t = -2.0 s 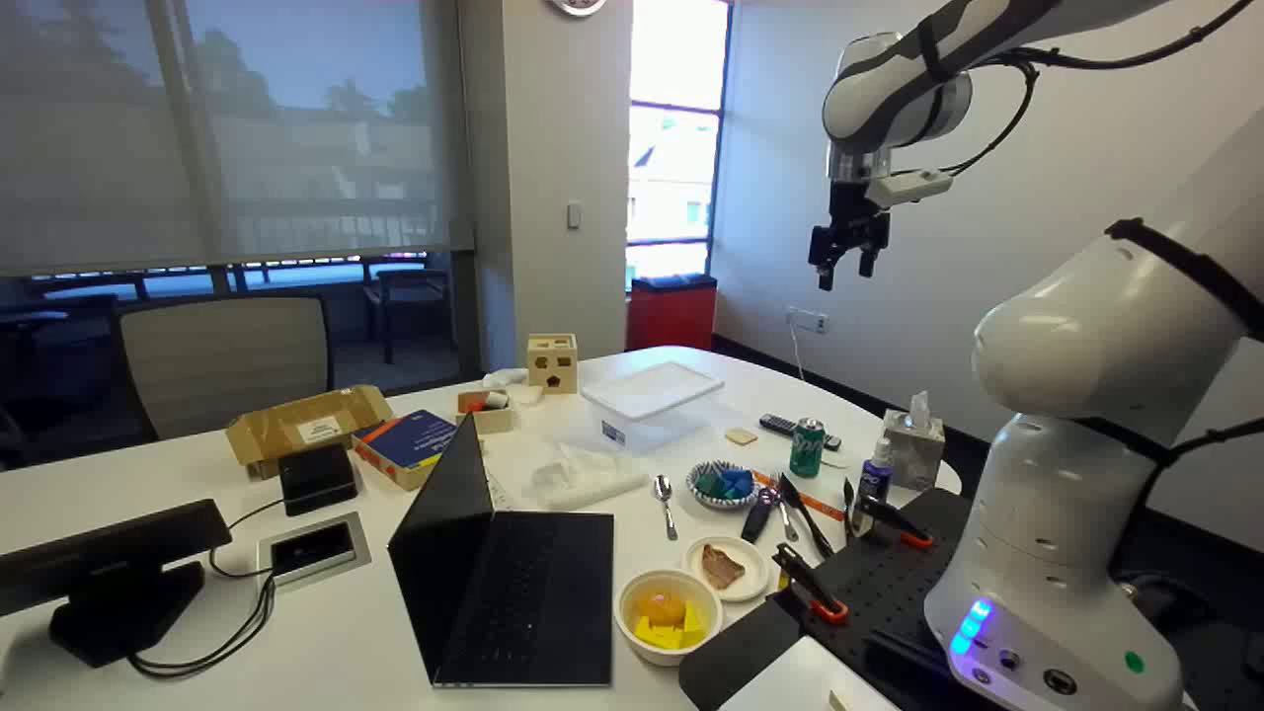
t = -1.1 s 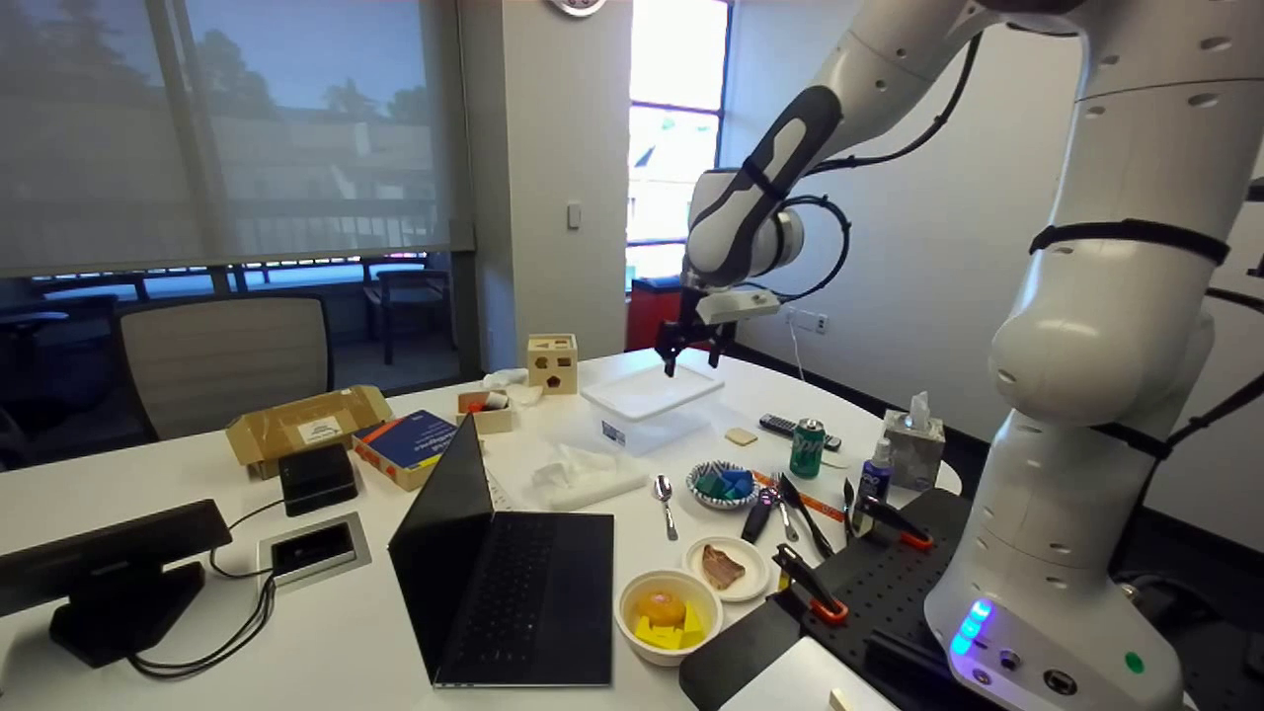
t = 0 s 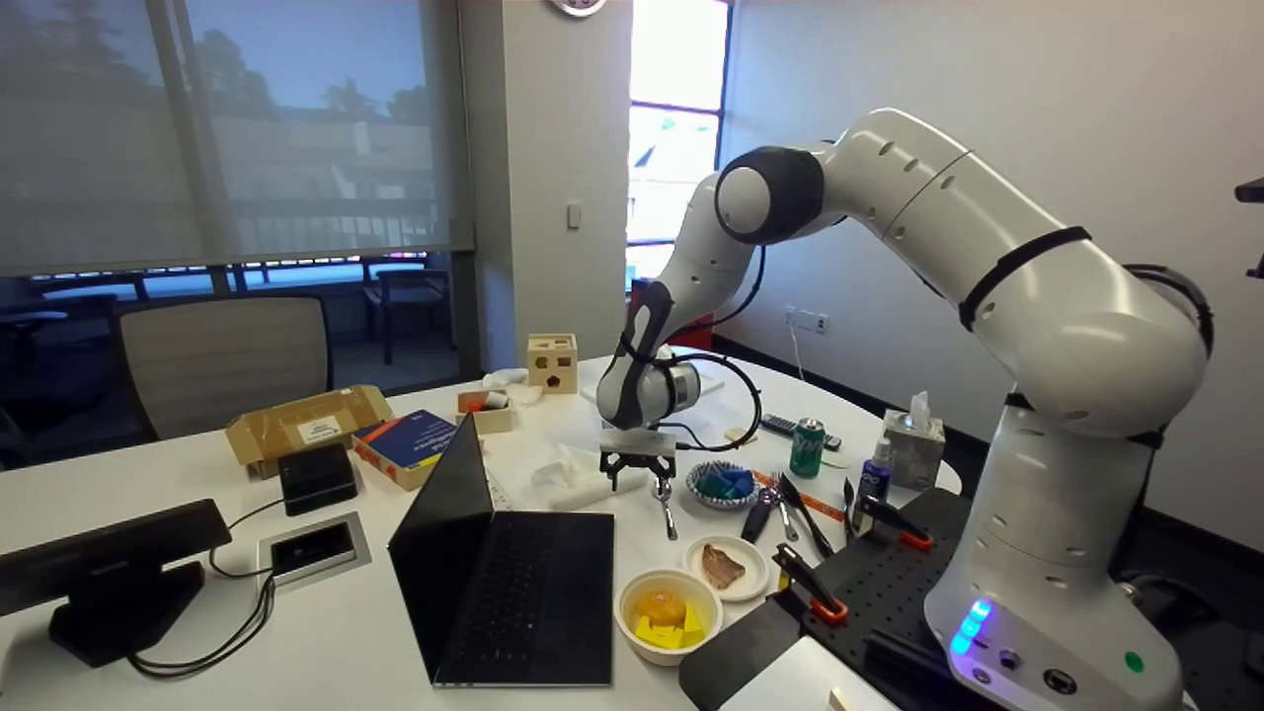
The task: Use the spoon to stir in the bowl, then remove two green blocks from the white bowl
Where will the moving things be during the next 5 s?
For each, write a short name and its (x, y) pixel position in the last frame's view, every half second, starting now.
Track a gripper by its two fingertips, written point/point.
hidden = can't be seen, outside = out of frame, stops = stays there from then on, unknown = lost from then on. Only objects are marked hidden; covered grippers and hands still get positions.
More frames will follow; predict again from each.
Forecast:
metal spoon: (666, 504) (666, 504) (666, 504) (662, 504) (654, 504) (650, 486) (654, 463) (670, 456) (685, 464) (693, 466) (697, 467)
gripper: (658, 491)/(617, 488) (654, 494)/(612, 489) (684, 509)/(642, 503) (672, 509)/(647, 505) (657, 505)/(654, 504) (656, 491)/(653, 490) (648, 449)/(646, 447) (665, 455)/(663, 452) (675, 480)/(673, 478) (684, 486)/(682, 484) (688, 481)/(685, 479)

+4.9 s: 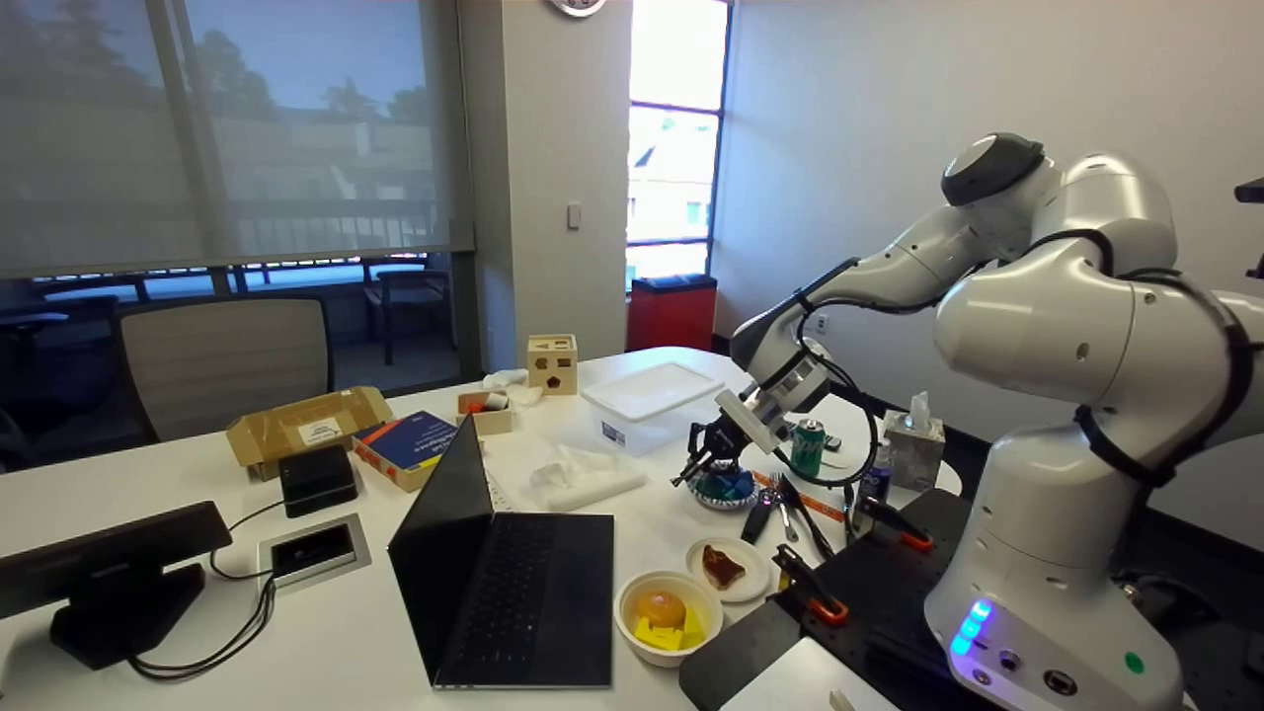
metal spoon: (697, 466) (693, 470) (697, 472) (705, 480) (706, 470) (699, 457) (702, 468) (709, 479) (718, 485) (710, 473) (701, 463)
gripper: (688, 480)/(686, 478) (684, 487)/(682, 484) (689, 488)/(687, 485) (698, 496)/(696, 493) (700, 485)/(698, 483) (695, 468)/(693, 466) (696, 477)/(693, 475) (702, 497)/(700, 495) (718, 503)/(716, 501) (705, 487)/(703, 485) (698, 477)/(696, 475)

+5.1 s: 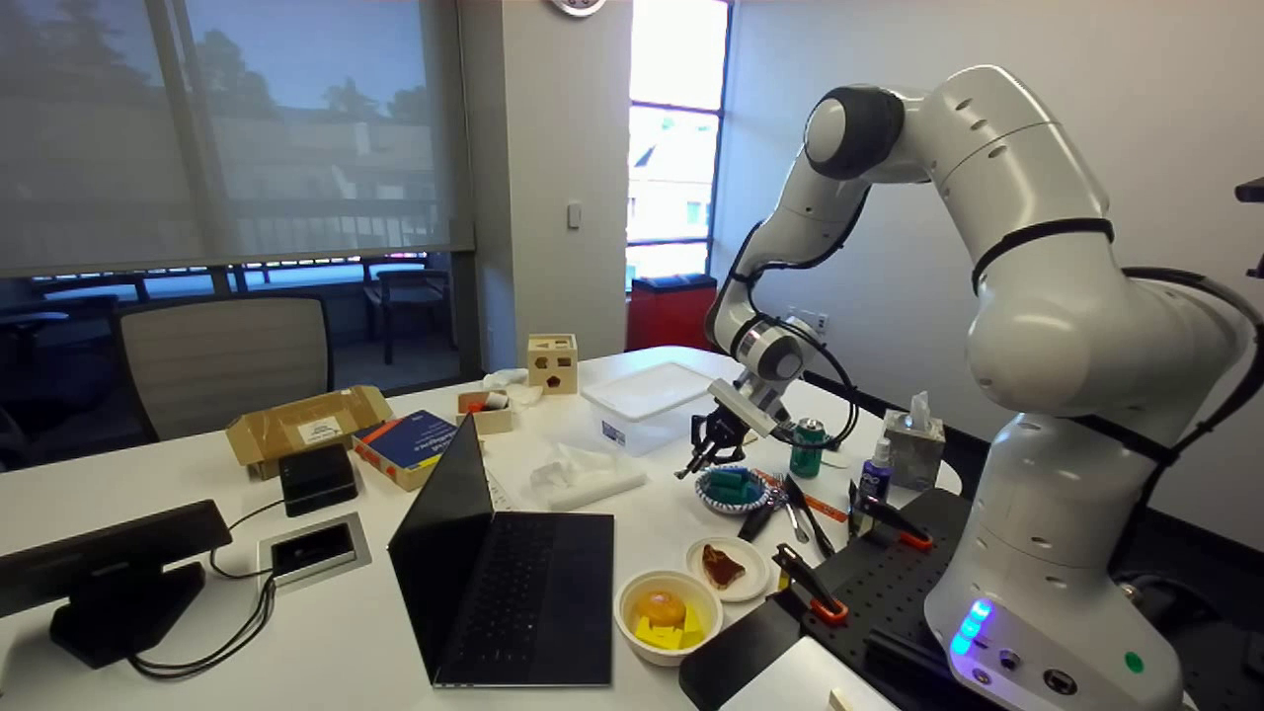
metal spoon: (699, 460) (705, 469) (711, 478) (716, 481) (714, 475) (700, 464) (687, 452) (681, 463) (674, 474) stops
gripper: (695, 473)/(693, 471) (692, 480)/(690, 478) (705, 495)/(703, 492) (715, 497)/(713, 495) (721, 488)/(718, 487) (709, 474)/(706, 473) (688, 461)/(685, 460) (684, 466)/(681, 465) (680, 478)/(677, 477) (689, 480)/(666, 476) (698, 459)/(658, 450)

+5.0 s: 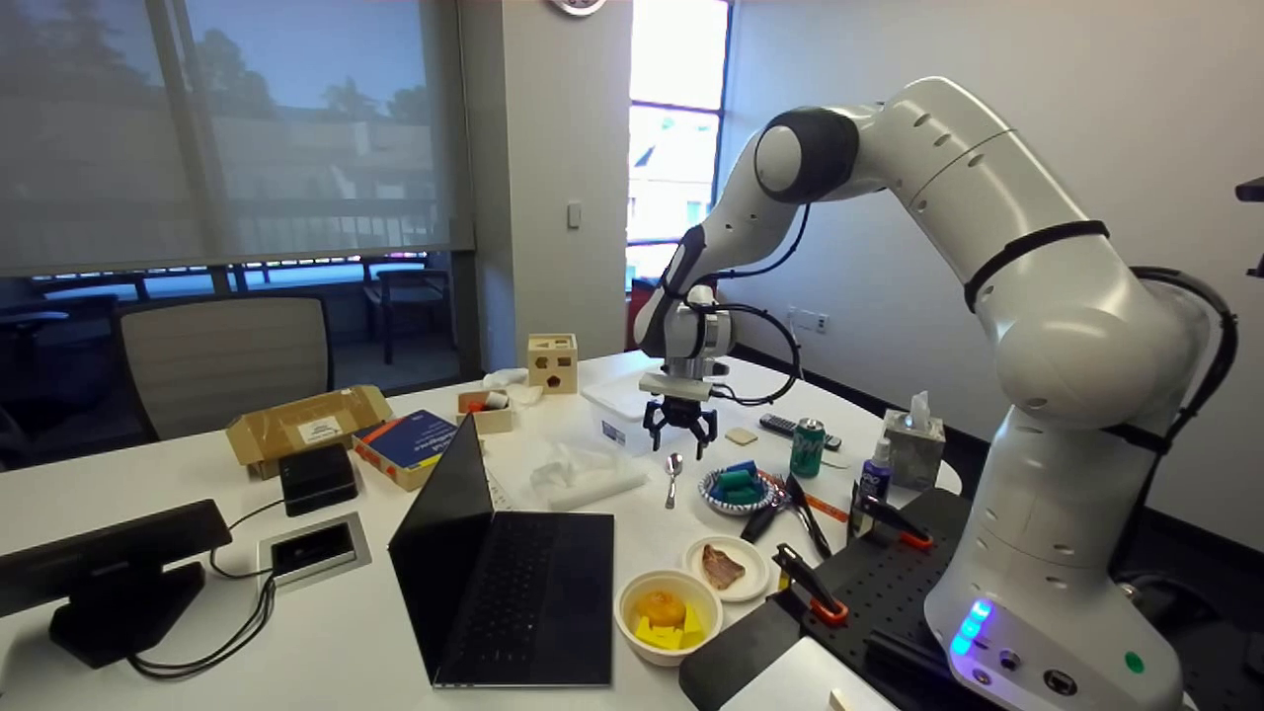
green block: (733, 480) (733, 480) (733, 480) (733, 480) (731, 482) (725, 478) (720, 477) (712, 501) (719, 520) (728, 538) (737, 553)
gripper: (698, 459)/(658, 450) (735, 464)/(698, 454) (757, 469)/(724, 454) (763, 481)/(731, 465) (752, 490)/(727, 476) (743, 489)/(731, 483) (728, 476)/(716, 470) (714, 505)/(701, 500) (741, 536)/(728, 532) (741, 540)/(727, 536) (748, 513)/(715, 505)

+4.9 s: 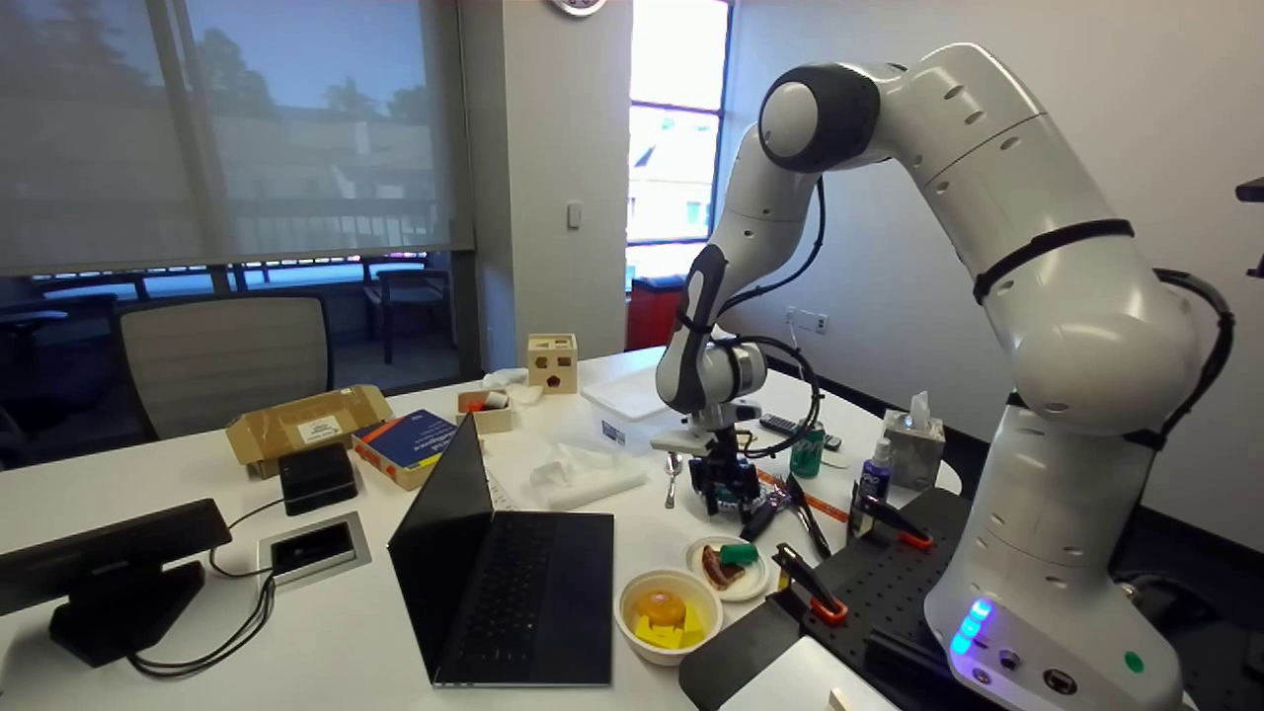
gripper: (746, 521)/(715, 513) (748, 482)/(715, 472) (750, 500)/(717, 490) (744, 497)/(716, 488) (731, 494)/(719, 490) (723, 487)/(719, 486) (735, 492)/(713, 484) (747, 492)/(716, 482) (749, 498)/(721, 489) (741, 501)/(727, 497) (737, 499)/(726, 495)

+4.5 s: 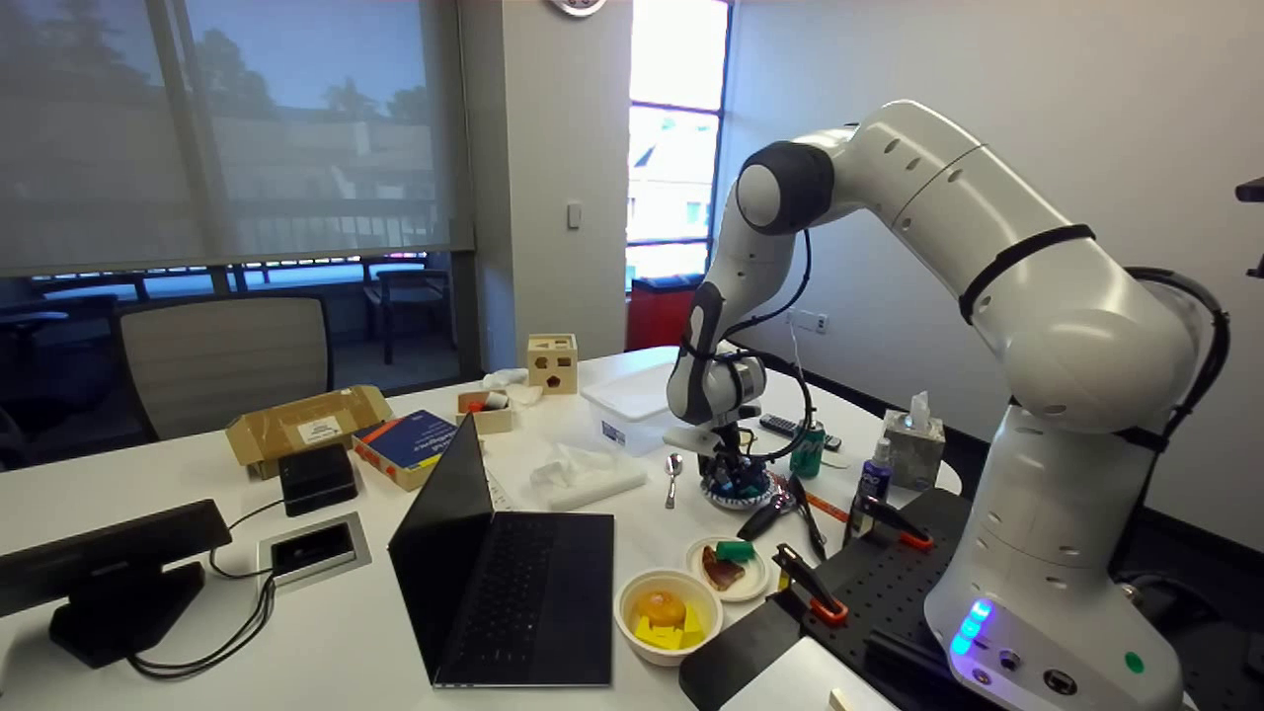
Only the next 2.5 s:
green block: (747, 490) (745, 489) (743, 488) (737, 501) (732, 517) (727, 529)
gripper: (741, 501)/(727, 496) (737, 499)/(726, 494) (736, 491)/(724, 486) (729, 486)/(717, 480) (730, 523)/(716, 518) (745, 545)/(731, 540)

